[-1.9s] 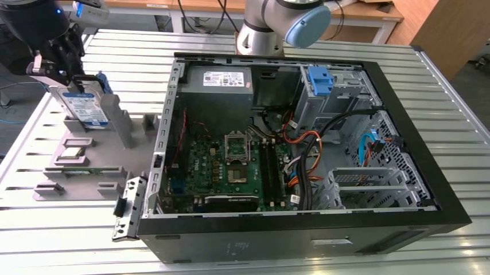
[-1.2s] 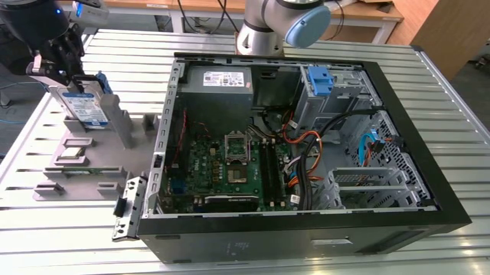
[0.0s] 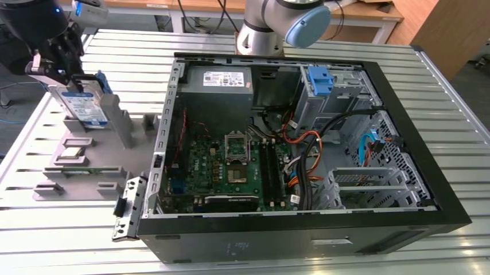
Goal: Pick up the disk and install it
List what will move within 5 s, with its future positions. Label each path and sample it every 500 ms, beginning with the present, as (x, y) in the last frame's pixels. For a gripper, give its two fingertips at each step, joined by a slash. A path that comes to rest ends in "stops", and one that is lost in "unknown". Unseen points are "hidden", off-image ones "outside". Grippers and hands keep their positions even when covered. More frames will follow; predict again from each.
hard disk in blue caddy: (83, 102) (82, 100) (82, 99) (82, 99) (81, 97) (80, 95) (80, 93) stops
gripper: (82, 88)/(78, 97) (81, 86)/(76, 96) (81, 86)/(76, 95) (81, 86)/(76, 95) (80, 84)/(76, 94) (78, 81)/(73, 91) (77, 79)/(72, 88) stops

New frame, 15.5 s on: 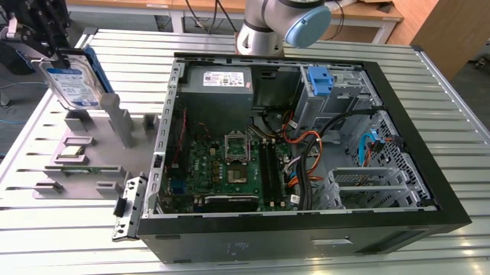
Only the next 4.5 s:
hard disk in blue caddy: (73, 79) (73, 79) (73, 78) (73, 78) (73, 77) (72, 75) (71, 74) (71, 71) (70, 70) (69, 68)
gripper: (69, 64)/(64, 74) (69, 63)/(63, 73) (68, 62)/(63, 72) (68, 61)/(63, 71) (68, 61)/(63, 71) (67, 59)/(62, 69) (66, 57)/(61, 67) (65, 56)/(60, 66) (64, 54)/(59, 64) (63, 51)/(57, 61)

